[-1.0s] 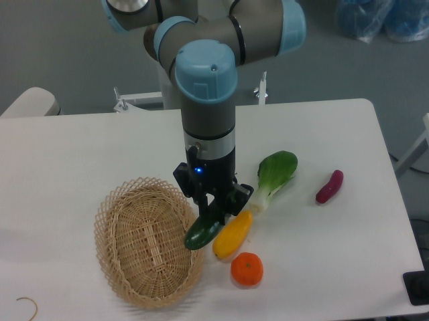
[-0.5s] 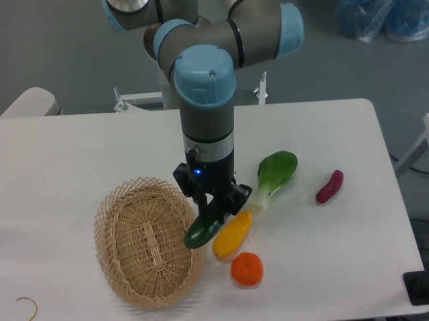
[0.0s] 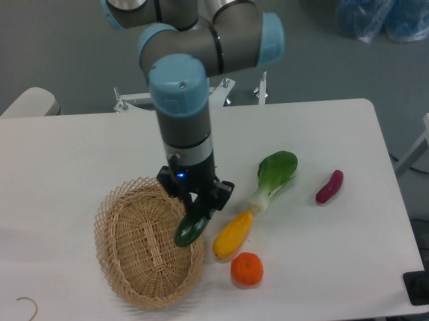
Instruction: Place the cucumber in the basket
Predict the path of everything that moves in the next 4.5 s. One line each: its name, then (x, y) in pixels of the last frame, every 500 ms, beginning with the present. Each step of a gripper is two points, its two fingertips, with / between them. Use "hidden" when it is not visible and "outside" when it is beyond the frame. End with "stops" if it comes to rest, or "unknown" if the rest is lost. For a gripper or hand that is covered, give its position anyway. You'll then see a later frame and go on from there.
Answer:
dark green cucumber: (194, 219) (164, 233) (152, 235) (150, 238) (148, 242) (147, 244) (147, 250) stops
gripper: (206, 213)/(198, 211) (168, 227)/(159, 227) (158, 232)/(150, 232) (156, 239)/(147, 240) (154, 244)/(145, 244) (155, 245)/(142, 245) (162, 250)/(125, 249) (183, 249)/(142, 248) (236, 212)/(196, 199) (282, 179)/(249, 154)

